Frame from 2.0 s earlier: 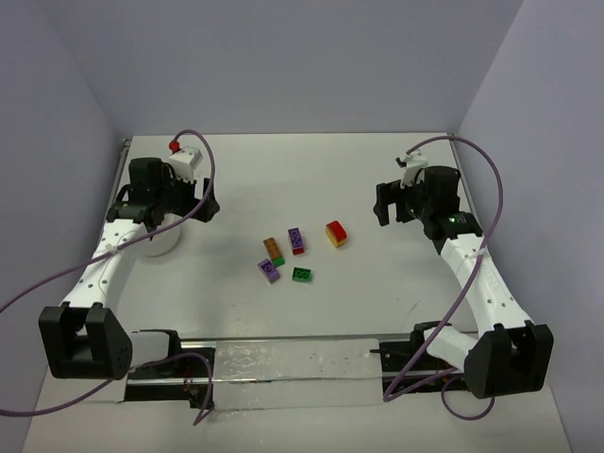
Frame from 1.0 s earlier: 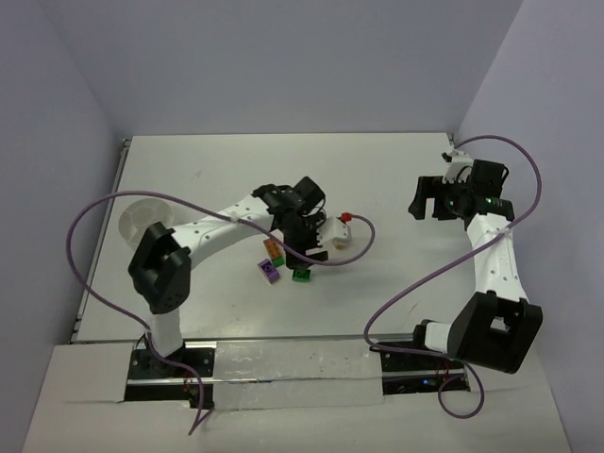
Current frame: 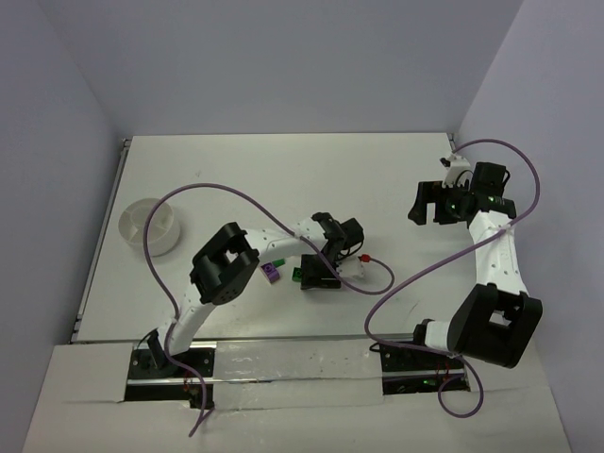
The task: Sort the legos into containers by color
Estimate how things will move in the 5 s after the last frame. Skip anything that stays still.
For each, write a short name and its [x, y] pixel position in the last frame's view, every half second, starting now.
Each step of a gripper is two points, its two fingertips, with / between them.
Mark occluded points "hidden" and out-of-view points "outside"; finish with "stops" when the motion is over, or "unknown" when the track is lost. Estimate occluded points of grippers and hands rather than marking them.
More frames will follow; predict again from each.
green square lego brick: [302, 275] [302, 275] hidden [145, 215] [143, 208] hidden hidden hidden hidden hidden hidden
robot's left gripper: [303, 269]/[303, 289] [301, 272]/[301, 282] [238, 183]/[246, 190] [141, 204]/[151, 204] [137, 198]/[147, 198] [133, 201]/[143, 201] [135, 206]/[145, 206] [129, 202]/[146, 202] [122, 168]/[144, 170] [140, 167]/[165, 172] [142, 174]/[167, 178]
robot's right gripper: [410, 215]/[437, 213] [408, 216]/[435, 214] [392, 214]/[419, 209] [361, 212]/[385, 202] [355, 211]/[380, 201] [353, 211]/[377, 200] [350, 208]/[374, 197] [336, 202]/[362, 189] [272, 208]/[294, 199] [279, 235]/[301, 227] [276, 235]/[296, 226]

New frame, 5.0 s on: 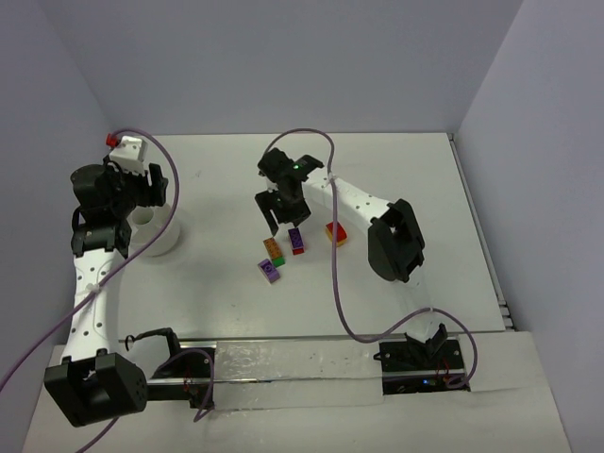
small green lego piece: [277, 260] [277, 260] [277, 260] [277, 260] [262, 219] [255, 195] [242, 216] [242, 221] [243, 224] [199, 210] [147, 194]
orange flat lego plate: [273, 248] [273, 248] [273, 248] [273, 248] [261, 207] [259, 181] [244, 202] [243, 207] [246, 211] [259, 201] [270, 190]
robot's left gripper: [142, 174]/[167, 179] [143, 174]/[167, 179] [143, 175]/[168, 179] [143, 175]/[168, 180] [185, 190]/[203, 200] [226, 206]/[232, 221] [236, 207]/[240, 219] [240, 211]/[241, 218] [240, 216]/[241, 221] [211, 213]/[215, 217] [134, 190]/[146, 191]
robot's right gripper: [273, 235]/[294, 226] [258, 246]/[278, 236] [261, 249]/[277, 241] [265, 250]/[275, 246] [255, 206]/[263, 203] [251, 182]/[254, 182] [240, 198]/[240, 197] [238, 204]/[238, 203] [240, 207]/[240, 205] [261, 192]/[261, 189] [264, 187]/[268, 183]

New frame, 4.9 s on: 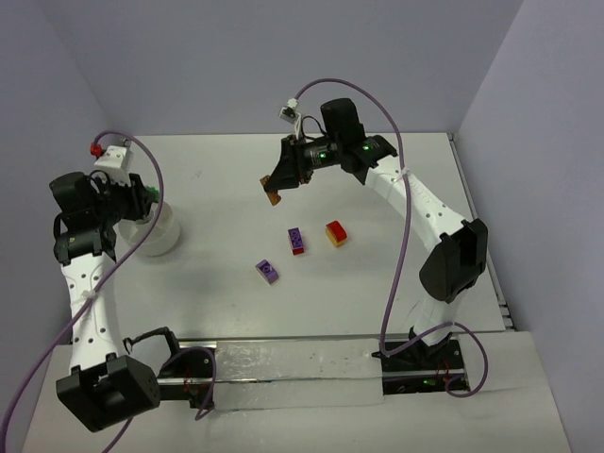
small green lego piece: [150, 194] [135, 193] [140, 208] hidden [143, 217] hidden hidden hidden hidden hidden hidden
orange flat lego plate: [270, 191] [269, 190] [270, 193] [267, 195] [253, 207] [238, 235] [236, 242] [235, 247] [236, 249] [218, 253] [166, 241]
robot's left gripper: [144, 192]/[155, 193] [125, 190]/[136, 190] [130, 205]/[141, 205] [130, 211]/[147, 210] [169, 184]/[185, 199] [212, 217]/[216, 241] [226, 225]/[226, 250] [230, 238]/[229, 245] [227, 242]/[227, 246] [210, 250]/[211, 253] [166, 237]/[167, 239]
robot's right gripper: [264, 188]/[268, 185] [263, 188]/[268, 184] [263, 191]/[269, 187] [261, 193]/[267, 189] [246, 203]/[247, 202] [232, 230]/[231, 236] [230, 238]/[230, 244] [229, 245]/[229, 250] [229, 237]/[229, 252] [256, 189]/[254, 204] [261, 193]/[276, 192]

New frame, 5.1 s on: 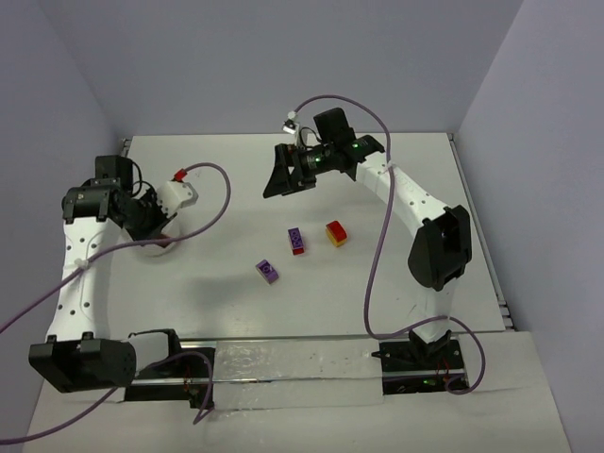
orange flat lego plate: [159, 239] [138, 223] [122, 226] [117, 224] [121, 221] [126, 229] stops
purple lego brick: [267, 272] [267, 272] [267, 272] [267, 272] [267, 272] [267, 272] [267, 272] [267, 272] [267, 272] [269, 270] [262, 261]
robot's left gripper: [157, 232]/[159, 235] [136, 216]/[138, 219] [122, 221]/[124, 223] [117, 220]/[118, 222] [117, 212]/[119, 214] [114, 205]/[127, 218] [116, 163]/[134, 176] [129, 166]/[155, 176] [133, 171]/[159, 181] [135, 172]/[160, 182] [157, 185]/[178, 198]
robot's right gripper: [263, 196]/[280, 194] [273, 202]/[293, 192] [276, 205]/[296, 194] [276, 208]/[297, 196] [276, 211]/[296, 200] [276, 212]/[296, 200] [263, 244]/[282, 227] [262, 278]/[279, 259] [260, 273]/[276, 257] [263, 274]/[274, 264] [255, 262]/[263, 255]

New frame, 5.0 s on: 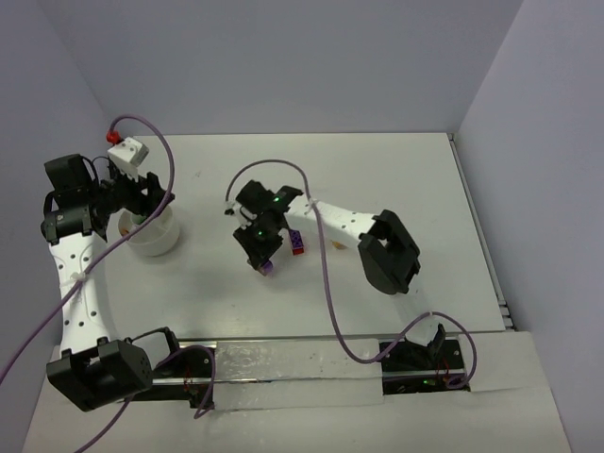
purple lego brick: [262, 264] [255, 218] [251, 228] [250, 230] [249, 232] [250, 234] [250, 236] [248, 233] stops
orange rounded lego piece: hidden [253, 222] [250, 232] [248, 233] [248, 235] [249, 238] [249, 240] [246, 237] stops
robot's left gripper: [153, 182]/[175, 194] [215, 218]/[224, 234] [230, 217]/[234, 229] [238, 218]/[239, 230] [239, 221]/[239, 228] [239, 223]/[240, 228] [240, 227]/[240, 232] stops
robot's right gripper: [256, 266]/[264, 259] [249, 222]/[252, 218] [247, 231]/[247, 229] [244, 234]/[244, 231] [243, 235]/[243, 232] [243, 236]/[243, 233] [244, 231]/[244, 229] [243, 229]/[244, 228] [240, 223]/[240, 221] [240, 223]/[240, 221] [244, 229]/[244, 227]

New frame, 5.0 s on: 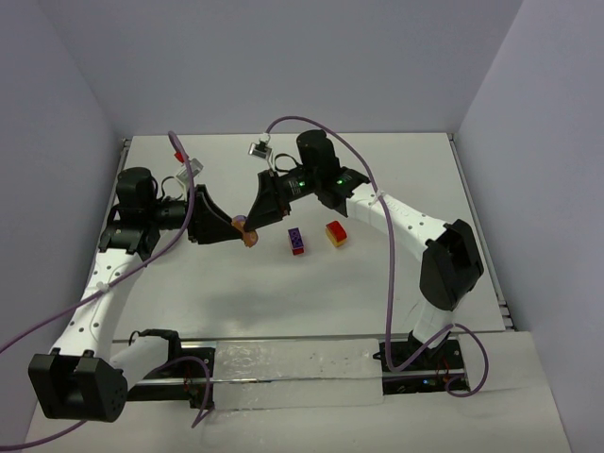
purple lego brick: [245, 229] [246, 229] [261, 218] [264, 211] [264, 212] [264, 214] [264, 218] [265, 220] [265, 220] [261, 221] [248, 235]
orange rounded lego piece: [244, 234] [245, 234] [241, 239] [167, 219] [120, 217] [109, 221] [112, 222] [118, 221] [121, 220] [127, 223] hidden
robot's left gripper: [242, 228]/[242, 233] [243, 229]/[243, 234] [241, 235]/[241, 240] [168, 204]/[174, 208] [112, 216]/[120, 221] [105, 216]/[112, 222] [109, 217]/[115, 223] [117, 217]/[123, 223] [119, 216]/[125, 222] [115, 211]/[127, 223] [137, 194]/[149, 212]
robot's right gripper: [244, 229]/[244, 227] [245, 228]/[245, 225] [259, 217]/[260, 215] [262, 212]/[265, 210] [260, 214]/[264, 211] [260, 215]/[264, 211] [260, 219]/[264, 216] [260, 220]/[265, 217] [260, 220]/[265, 218] [256, 222]/[261, 219] [244, 235]/[247, 232]

